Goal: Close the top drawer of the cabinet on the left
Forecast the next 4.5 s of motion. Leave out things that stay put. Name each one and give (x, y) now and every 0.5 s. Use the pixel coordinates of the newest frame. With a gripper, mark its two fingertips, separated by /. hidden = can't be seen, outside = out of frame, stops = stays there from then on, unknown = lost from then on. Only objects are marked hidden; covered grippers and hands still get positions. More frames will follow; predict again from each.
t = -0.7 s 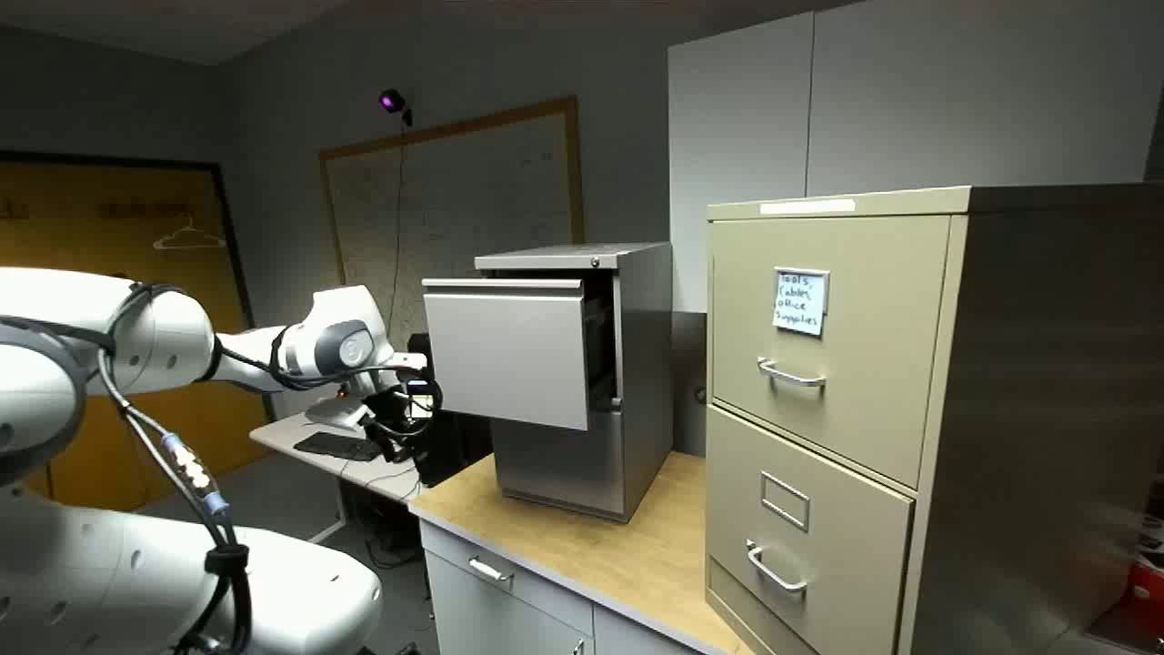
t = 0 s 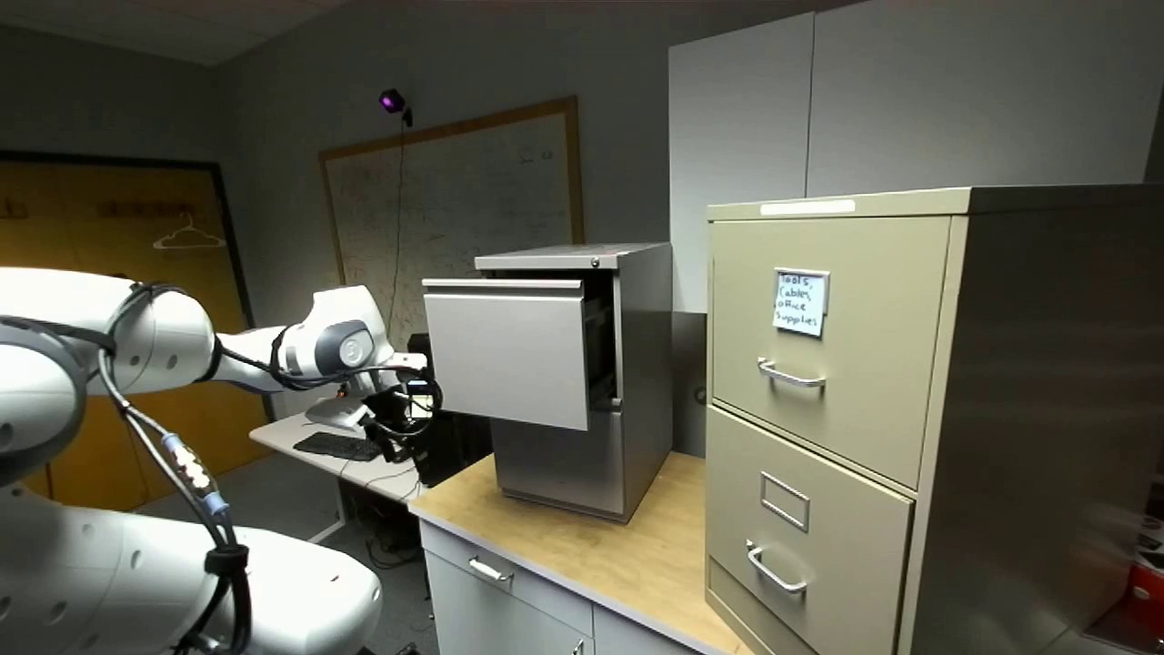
grey metal cabinet drawer: (518, 351) (518, 351) (518, 351) (518, 351) (519, 350) (524, 347) (534, 342) (543, 337) (551, 334) (553, 333)
gripper: (424, 466)/(395, 457) (426, 450)/(398, 444) (426, 383)/(403, 383) (421, 315)/(413, 316) (441, 280)/(441, 280) (452, 277)/(452, 277) (469, 288)/(469, 288) (484, 286)/(484, 286) (493, 282)/(492, 282) (498, 279)/(498, 279)

